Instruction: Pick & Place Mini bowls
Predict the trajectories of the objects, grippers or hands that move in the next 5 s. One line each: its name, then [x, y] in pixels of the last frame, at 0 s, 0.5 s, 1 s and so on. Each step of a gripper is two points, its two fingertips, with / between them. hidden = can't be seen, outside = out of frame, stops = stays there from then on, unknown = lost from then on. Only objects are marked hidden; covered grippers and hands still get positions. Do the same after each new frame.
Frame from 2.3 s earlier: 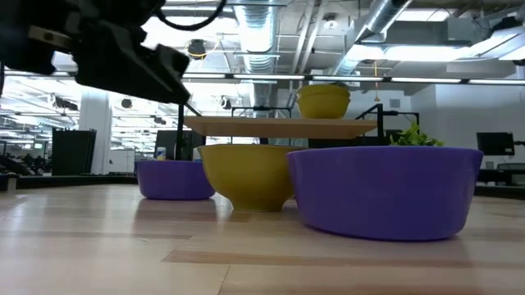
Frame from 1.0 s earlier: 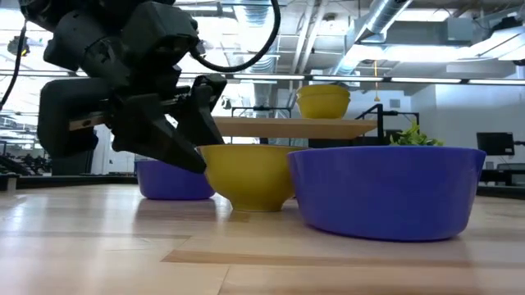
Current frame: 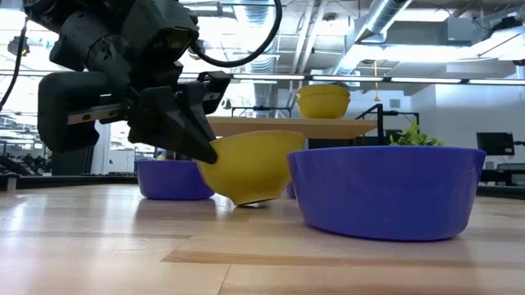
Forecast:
yellow bowl: [250, 166] [239, 122] [230, 85] [227, 86] [227, 105] [230, 122] [234, 123] [243, 122] [251, 118] [259, 114] [297, 134]
purple bowl: [386, 192] [386, 192] [386, 192] [386, 192] [386, 192] [386, 192] [386, 192] [386, 192] [386, 192] [386, 192] [397, 193]
robot's left gripper: [215, 158]/[213, 159] [199, 138]/[198, 138] [172, 69]/[171, 69] [172, 77]/[171, 77] [176, 108]/[175, 109] [190, 114]/[190, 114] [195, 112]/[194, 113] [215, 100]/[214, 101] [235, 95]/[234, 95] [242, 86]/[241, 87] [245, 83]/[245, 84]
robot's right gripper: outside outside outside [279, 40]/[279, 40] [253, 75]/[254, 82] [263, 100]/[265, 105] [265, 108]/[267, 114] [273, 118]/[276, 124] [273, 120]/[276, 127] [272, 123]/[273, 125] [291, 133]/[291, 133]

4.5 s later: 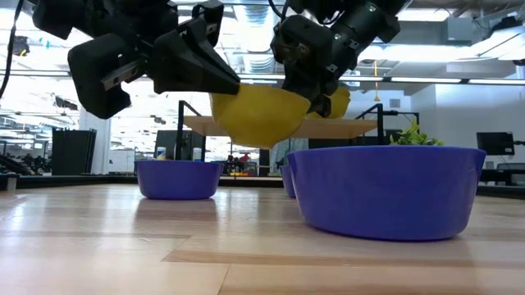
yellow bowl: [259, 114] [297, 134] [299, 129] [303, 104] [315, 37] [317, 26] [323, 55] [323, 72] [325, 86] [325, 95] [325, 98]
purple bowl: [386, 192] [397, 193] [439, 197] [447, 197] stops
robot's left gripper: [242, 86]/[241, 87] [245, 83]/[245, 84] [243, 91]/[241, 93] [227, 75]/[223, 78] [195, 54]/[191, 54] [190, 68]/[187, 68] [192, 71]/[189, 71] [193, 70]/[190, 70] stops
robot's right gripper: [272, 123]/[273, 125] [291, 133]/[291, 133] [296, 125]/[296, 125] [299, 114]/[299, 114] [312, 42]/[312, 42] [326, 27]/[326, 27] [336, 58]/[336, 58] [338, 68]/[338, 68] [337, 93]/[337, 93] [340, 97]/[342, 98] [338, 95]/[341, 97]

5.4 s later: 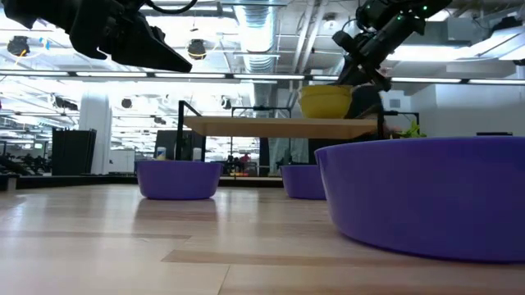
purple bowl: [179, 179] [179, 179] [179, 179] [179, 179] [179, 179] [179, 179] [179, 179] [179, 179] [179, 179] [175, 175] [173, 154]
robot's left gripper: [194, 68]/[191, 68] [194, 68]/[191, 68] [194, 68]/[191, 68] [194, 68]/[191, 68] [196, 61]/[194, 60] [196, 61]/[194, 61] [183, 105]/[179, 104] [160, 157]/[150, 158] [165, 161]/[154, 165] [162, 183]/[154, 188] [163, 162]/[162, 162]
robot's right gripper: [335, 89]/[337, 91] [331, 83]/[333, 86] [332, 77]/[334, 79] [331, 60]/[331, 61] [333, 48]/[333, 48] [332, 37]/[333, 37] [361, 13]/[361, 14] [374, 4]/[373, 5] outside outside outside

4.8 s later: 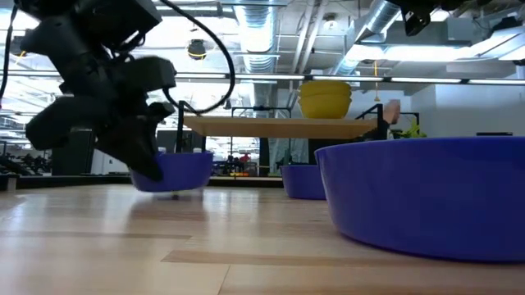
purple bowl: [171, 171] [182, 128] [214, 95] [233, 82] [231, 92] [229, 103] [228, 111] [228, 111] hidden [228, 111] [228, 111]
robot's left gripper: [161, 177]/[160, 178] [175, 128]/[175, 128] [207, 97]/[207, 97] [235, 82]/[235, 83] [231, 100]/[231, 100] [234, 106]/[234, 106] [236, 97]/[235, 100] [259, 71]/[248, 74] [293, 131]/[281, 141] [300, 153]/[289, 164] [296, 174]/[285, 183]

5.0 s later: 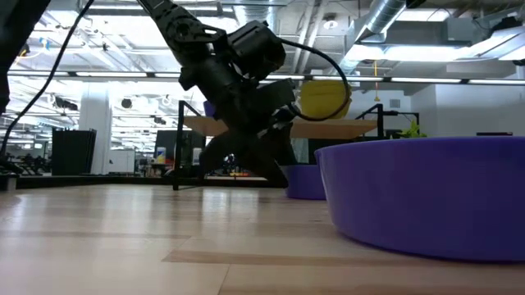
purple bowl: [317, 182] [305, 153] [280, 92] [257, 68] [241, 82] [230, 95] [228, 102] [228, 107] stops
robot's left gripper: [296, 174]/[285, 183] [285, 171]/[285, 171] [275, 113]/[275, 113] [239, 38]/[239, 38] [232, 80]/[232, 80] [233, 92]/[233, 92] [232, 90]/[232, 93] [231, 84]/[232, 89] [240, 38]/[240, 37] [217, 84]/[212, 85] [188, 117]/[180, 118]
robot's right gripper: outside outside outside outside outside outside outside outside outside outside [370, 58]/[368, 60]

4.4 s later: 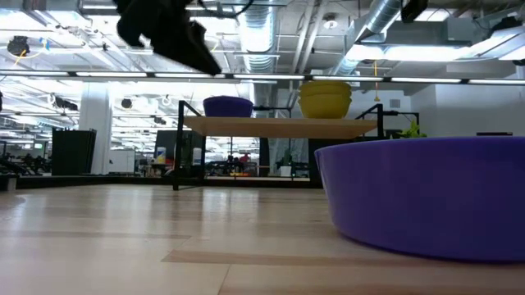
purple bowl: [447, 197] [447, 197] [447, 197] [447, 197] [447, 197] [447, 197] [438, 196] [429, 194] [349, 148] [270, 102] [295, 105]
robot's left gripper: [223, 69]/[217, 70] [189, 119]/[181, 120] [203, 80]/[191, 75] [233, 82]/[225, 76] [203, 84]/[193, 76] [200, 89]/[189, 82] [200, 88]/[190, 82] [200, 89]/[190, 82] [200, 83]/[185, 84] [206, 87]/[193, 98] [243, 99]/[229, 113]
robot's right gripper: outside [367, 51]/[366, 52] [379, 75]/[373, 81] [411, 99]/[404, 107] [409, 123]/[395, 137] [407, 166]/[392, 173] [405, 168]/[396, 173] [383, 171]/[383, 171] [323, 164]/[323, 164] [286, 116]/[286, 116] [299, 121]/[299, 121]

